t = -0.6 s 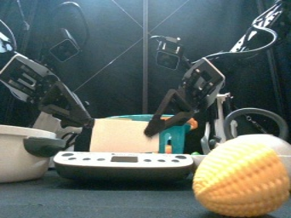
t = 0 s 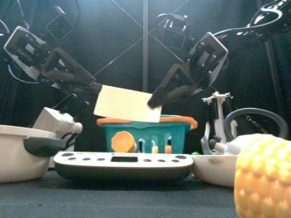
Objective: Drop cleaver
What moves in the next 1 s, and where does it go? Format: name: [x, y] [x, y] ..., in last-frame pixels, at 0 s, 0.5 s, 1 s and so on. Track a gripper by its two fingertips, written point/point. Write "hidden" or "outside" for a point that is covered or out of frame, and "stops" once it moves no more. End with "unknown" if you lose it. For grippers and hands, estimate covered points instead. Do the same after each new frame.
toy cleaver with black handle: [122, 102] [143, 110] [146, 110]
yellow toy corn half: [273, 180] [268, 179] [264, 178]
left gripper: [100, 86]/[95, 89] [97, 69]/[101, 80] [89, 61]/[92, 73]
right gripper: [150, 105]/[153, 106] [169, 108]/[172, 109] [167, 106]/[170, 106]

